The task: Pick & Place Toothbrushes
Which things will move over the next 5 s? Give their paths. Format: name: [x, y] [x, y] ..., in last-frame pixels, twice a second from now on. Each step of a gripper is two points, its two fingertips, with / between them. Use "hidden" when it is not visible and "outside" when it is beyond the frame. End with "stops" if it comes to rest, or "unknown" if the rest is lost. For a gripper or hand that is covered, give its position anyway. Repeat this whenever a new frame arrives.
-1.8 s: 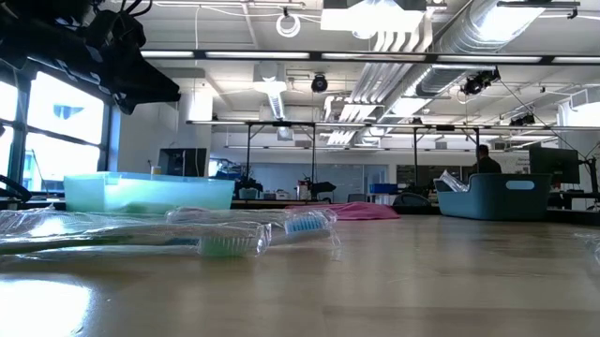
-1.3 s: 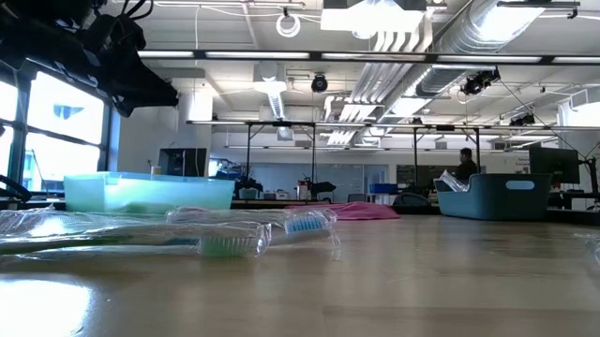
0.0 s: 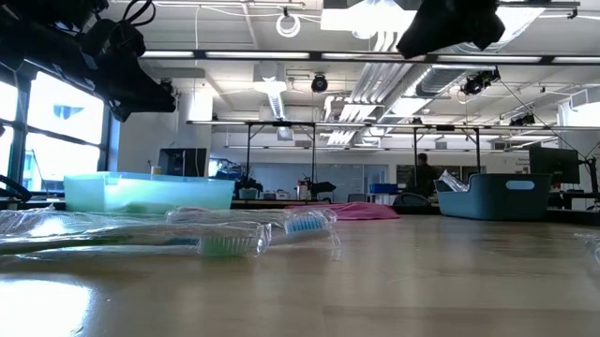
robot's left gripper: [173, 108]/[172, 100] [173, 108]/[173, 100] [173, 108]/[172, 100] [172, 107]/[170, 99] [172, 106]/[170, 98] [167, 115]/[164, 107] [164, 119]/[161, 112] [162, 122]/[159, 115] [162, 121]/[159, 115] [161, 123]/[158, 116] [155, 130]/[152, 123]
robot's right gripper: [401, 50]/[406, 55] [363, 105]/[369, 107] [305, 107]/[311, 110] [286, 76]/[289, 84] [277, 21]/[278, 31] [233, 51]/[233, 51] [244, 85]/[244, 86] [286, 133]/[284, 145] [284, 167]/[284, 179] [268, 189]/[269, 202] [290, 226]/[288, 236]

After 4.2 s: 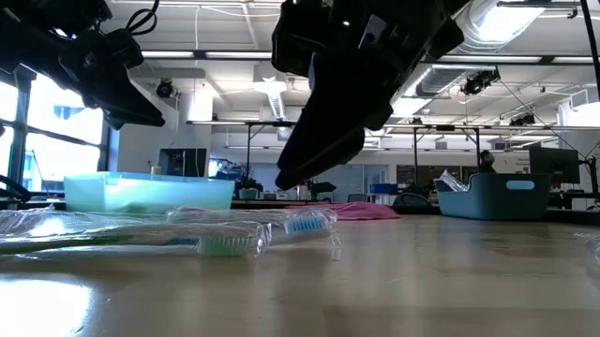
wrapped dark-handled toothbrush with blue bristles: [216, 227] [216, 228] [216, 229] [218, 214] [224, 177] [273, 129] [352, 99] [413, 96] [444, 78] [471, 97] [488, 118]
robot's left gripper: [162, 122]/[159, 115] [158, 127]/[155, 120] [155, 130]/[152, 123] [149, 137]/[147, 131] [153, 133]/[150, 127] [155, 130]/[153, 124] stops
robot's right gripper: [283, 167]/[283, 182] [276, 217]/[276, 227] [288, 231]/[288, 237] [288, 236]/[288, 237] [289, 218]/[289, 218] [331, 128]/[331, 128] [397, 84]/[397, 84] [445, 95]/[446, 95] [476, 68]/[476, 68] [501, 106]/[501, 106] [514, 120]/[514, 120]

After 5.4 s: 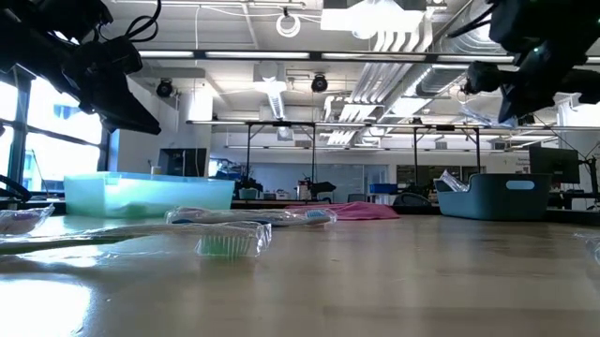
wrapped dark-handled toothbrush with blue bristles: [489, 117] [482, 139] [476, 171] [474, 175] [473, 178] [472, 179] [472, 179] [472, 181] hidden hidden hidden
dark teal basket: [492, 197] [492, 197] [493, 197] [494, 195] [493, 194] [488, 192] [487, 191] [489, 188] [477, 193] [468, 197] [468, 197]
toothbrush in clear wrapper: [458, 185] [458, 185] [458, 186] [459, 185] [457, 182] [453, 178] [451, 177] [453, 172] [447, 178] [442, 183] [442, 183]
robot's right gripper: [505, 118]/[505, 118] [494, 138]/[494, 138] [498, 170]/[498, 170] [494, 175]/[494, 175] [494, 175]/[494, 175] [496, 179]/[496, 179] [496, 180]/[496, 180] [499, 185]/[499, 185] [488, 189]/[503, 181] [487, 171]/[491, 169] [481, 164]/[481, 164]

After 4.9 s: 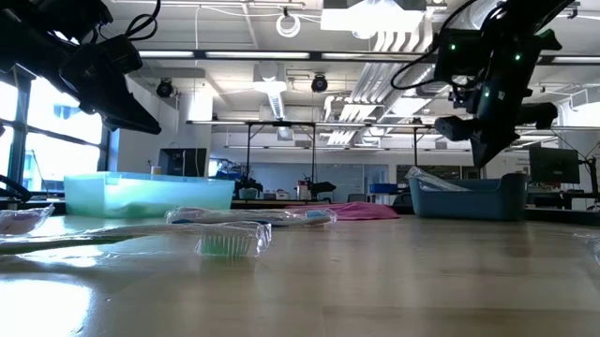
robot's right gripper: [482, 165]/[482, 165] [443, 165]/[443, 165] [364, 132]/[364, 132] [319, 104]/[319, 105] [300, 76]/[300, 76] [247, 114]/[247, 114] [249, 149]/[251, 149] [258, 162]/[264, 162] [269, 172]/[276, 173] [267, 204]/[274, 203] [271, 225]/[278, 223]

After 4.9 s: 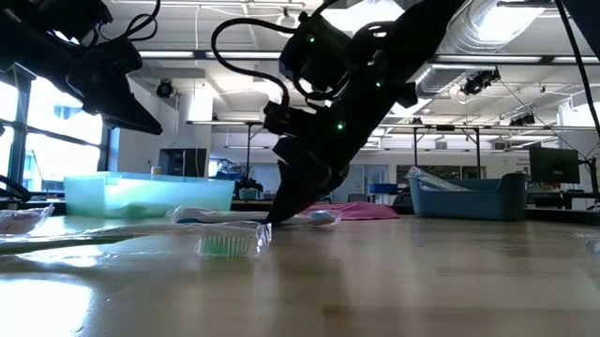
wrapped blue and white toothbrush: [255, 218] [257, 218] [261, 191] [284, 116] [328, 87] [380, 96] [437, 92] [476, 106] [475, 126] [466, 140] [467, 162]
robot's right gripper: [271, 222]/[278, 220] [273, 226]/[275, 225] [277, 211]/[277, 211] [298, 114]/[298, 114] [316, 75]/[317, 76] [384, 93]/[385, 93] [454, 64]/[454, 64] [484, 116]/[485, 116] [475, 122]/[475, 122] [462, 138]/[462, 138] [470, 167]/[471, 167]

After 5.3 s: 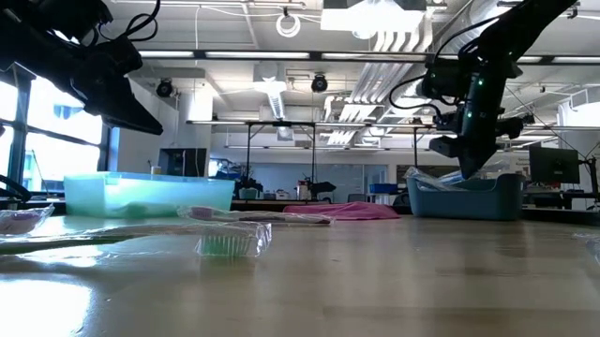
wrapped blue and white toothbrush: [468, 175] [459, 190] stops
robot's right gripper: [470, 176]/[472, 176] [464, 178]/[473, 175] [415, 144]/[418, 145] [344, 77]/[346, 81] [338, 53]/[339, 57] [314, 64]/[316, 68] [290, 69]/[292, 73] [288, 61]/[292, 68] [293, 97]/[298, 104] [292, 170]/[299, 172] [301, 192]/[307, 194]

